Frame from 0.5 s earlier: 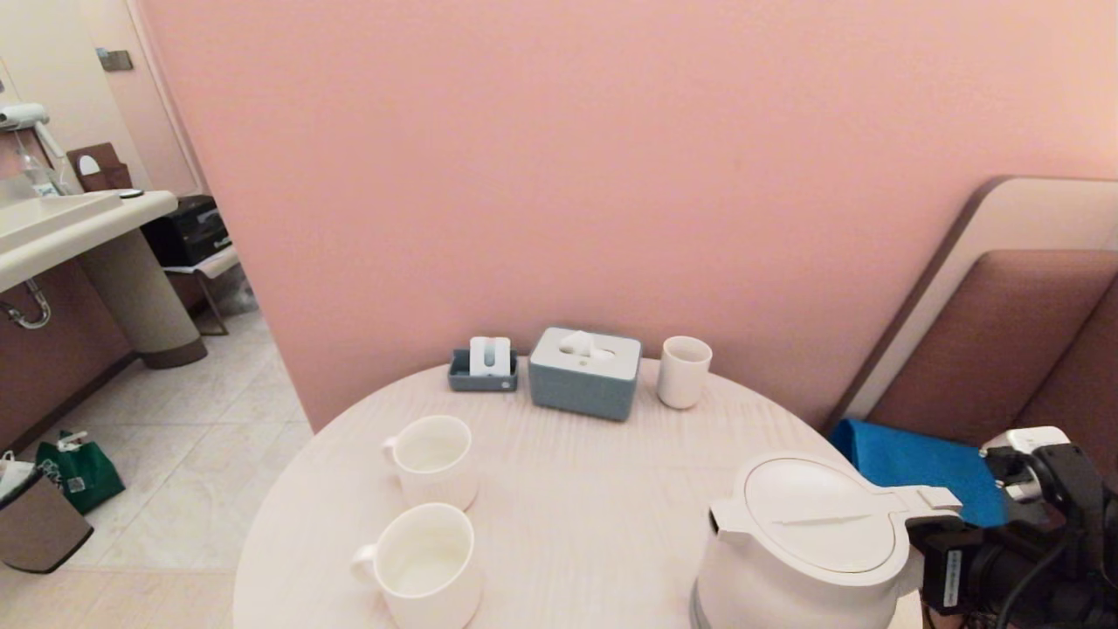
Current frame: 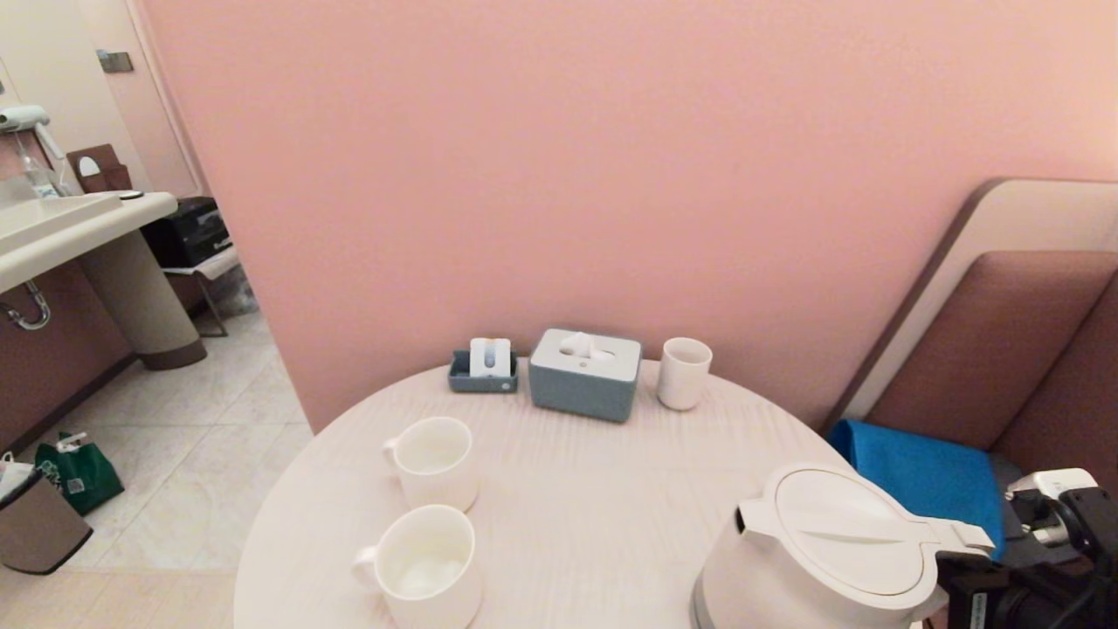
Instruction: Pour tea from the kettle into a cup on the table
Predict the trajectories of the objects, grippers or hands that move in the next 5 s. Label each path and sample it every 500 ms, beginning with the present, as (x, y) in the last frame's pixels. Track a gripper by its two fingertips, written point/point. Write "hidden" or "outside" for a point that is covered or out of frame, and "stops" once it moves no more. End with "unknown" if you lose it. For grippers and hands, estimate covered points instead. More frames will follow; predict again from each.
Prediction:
robot's right gripper: (913, 504)/(927, 503) (908, 492)/(923, 491) (884, 494)/(947, 489) (904, 528)/(998, 518) (965, 560)/(1078, 548) (1097, 594)/outside outside outside outside outside outside

